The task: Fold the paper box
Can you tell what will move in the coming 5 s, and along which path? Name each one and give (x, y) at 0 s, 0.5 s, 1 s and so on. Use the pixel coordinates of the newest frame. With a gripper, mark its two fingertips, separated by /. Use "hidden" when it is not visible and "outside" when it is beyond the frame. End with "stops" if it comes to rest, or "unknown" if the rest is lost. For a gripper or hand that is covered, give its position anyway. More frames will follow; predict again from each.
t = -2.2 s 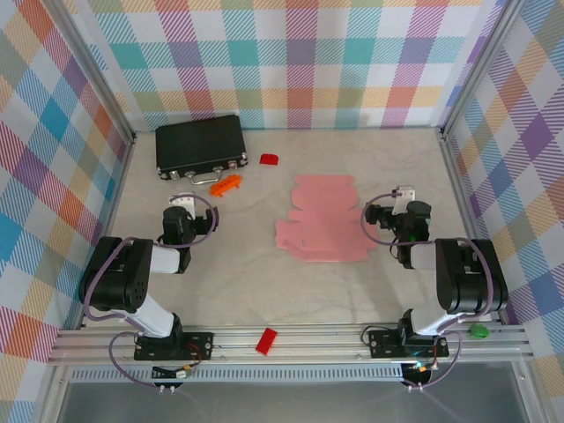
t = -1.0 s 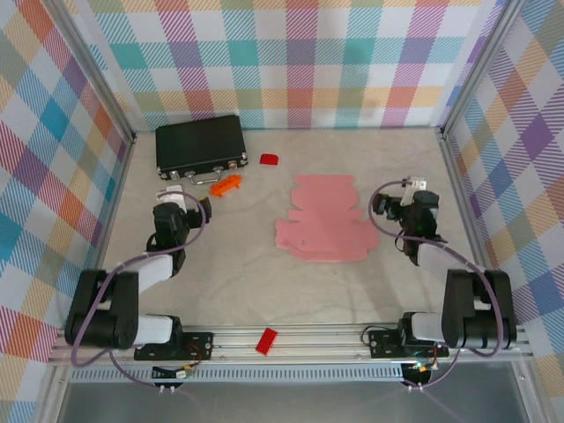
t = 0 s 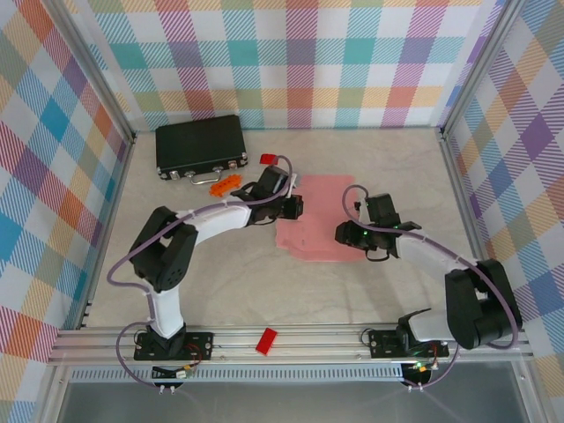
pink paper box: (326, 220) (324, 220) (315, 223) (301, 229) (298, 230) (295, 231) (294, 235) stops
robot's left gripper: (300, 207)/(300, 207) (313, 205)/(313, 205) (288, 224)/(288, 224) (289, 240)/(290, 240) (270, 218)/(271, 218) (264, 242)/(264, 242) (283, 256)/(283, 256) (268, 221)/(277, 219) (244, 192)/(257, 189) (251, 195)/(263, 193) (256, 197)/(266, 195)
robot's right gripper: (336, 236)/(345, 238) (334, 246)/(338, 247) (333, 233)/(337, 234) (323, 211)/(328, 212) (319, 233)/(322, 234) (315, 225)/(316, 226) (299, 211)/(301, 211) (298, 205)/(302, 205) (296, 222)/(299, 222) (297, 227)/(298, 227) (296, 227)/(297, 227)

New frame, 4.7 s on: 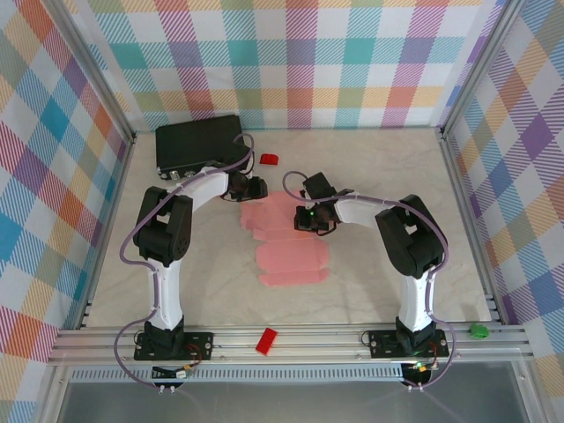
robot's left gripper: (251, 196)/(262, 194) (260, 198)/(269, 196) (267, 199)/(275, 197) (258, 192)/(269, 190) (258, 212)/(263, 211) (278, 224)/(278, 224) (278, 229)/(279, 229) (279, 229)/(279, 229) (279, 229)/(279, 229) (279, 228)/(279, 228) (275, 219)/(281, 218)
robot's right gripper: (297, 227)/(298, 227) (296, 227)/(297, 227) (295, 226)/(296, 226) (296, 227)/(297, 227) (301, 223)/(303, 223) (315, 191)/(322, 192) (322, 194)/(333, 196) (317, 192)/(326, 194) (307, 191)/(314, 193) (306, 190)/(314, 192) (311, 200)/(317, 201)

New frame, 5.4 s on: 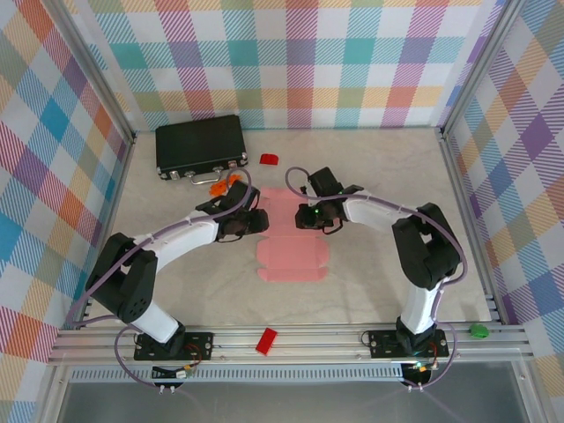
robot's left gripper: (251, 224)/(263, 222) (250, 235)/(263, 233) (261, 228)/(270, 227) (268, 230)/(275, 229) (268, 229)/(276, 228) (275, 216)/(279, 217) (286, 229)/(286, 229) stops
robot's right gripper: (299, 224)/(302, 224) (299, 234)/(300, 234) (295, 235)/(296, 235) (295, 235)/(296, 235) (296, 235)/(297, 235) (307, 224)/(309, 224) (328, 231)/(335, 233) (324, 230)/(334, 233) (318, 230)/(326, 233) (310, 230)/(316, 232) (306, 229)/(311, 231)

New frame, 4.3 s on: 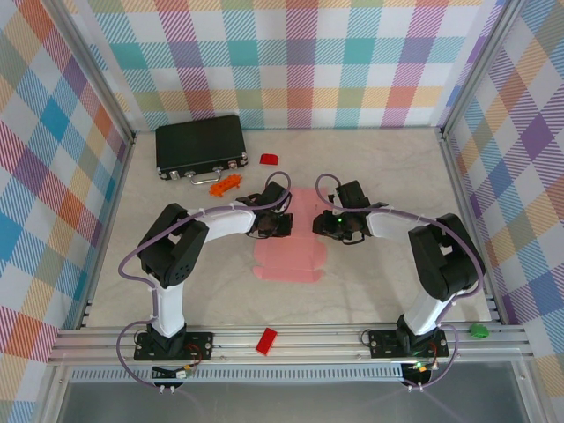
robot's left gripper: (285, 231)/(285, 231) (285, 230)/(285, 230) (284, 230)/(284, 230) (276, 222)/(283, 222) (267, 256)/(267, 256) (259, 252)/(260, 252) (261, 239)/(263, 239) (272, 242)/(272, 242) (275, 248)/(275, 248) stops
robot's right gripper: (314, 230)/(322, 232) (307, 229)/(312, 231) (311, 227)/(317, 228) (317, 200)/(324, 201) (303, 198)/(307, 199) (308, 212)/(312, 213) (313, 217)/(320, 218) (308, 184)/(322, 181) (309, 196)/(321, 191) (308, 199)/(319, 194) (310, 203)/(318, 199)

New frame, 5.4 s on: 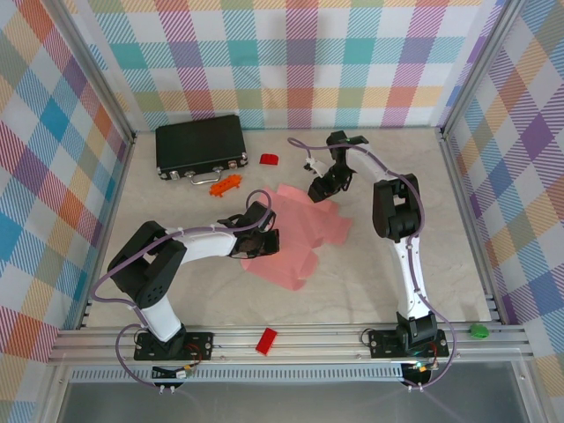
pink paper box: (292, 234) (292, 234) (293, 232) (294, 229) (295, 225) (294, 219) (294, 213) stops
robot's left gripper: (275, 247)/(275, 247) (275, 247)/(275, 247) (275, 247)/(275, 247) (275, 247)/(275, 247) (279, 237)/(279, 237) (285, 225)/(286, 225) (282, 220)/(284, 220) (264, 237)/(264, 237) (268, 236)/(268, 236) (270, 237)/(270, 237) (258, 227)/(265, 226)
robot's right gripper: (311, 202)/(316, 199) (308, 200)/(313, 197) (308, 202)/(311, 199) (310, 197)/(310, 197) (309, 192)/(310, 191) (305, 188)/(306, 187) (306, 180)/(306, 179) (306, 181)/(306, 181) (301, 188)/(301, 188) stops

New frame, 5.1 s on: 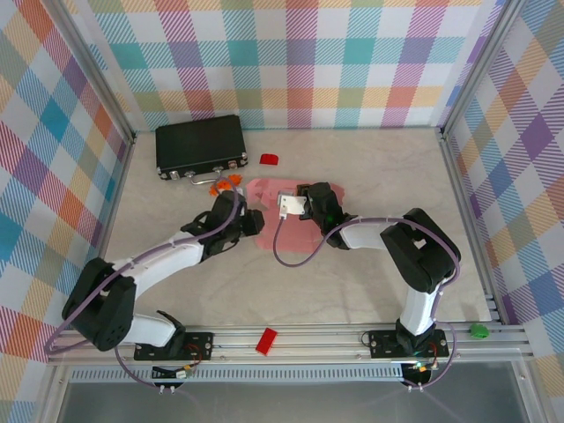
robot's left gripper: (251, 219)/(259, 218) (217, 192)/(224, 189) (234, 189)/(240, 187) (244, 192)/(249, 190) (248, 198)/(253, 196) (253, 199)/(258, 197) (259, 196)/(263, 195) (261, 197)/(267, 196) (263, 198)/(268, 198) (263, 200)/(270, 199) (265, 200)/(273, 200)

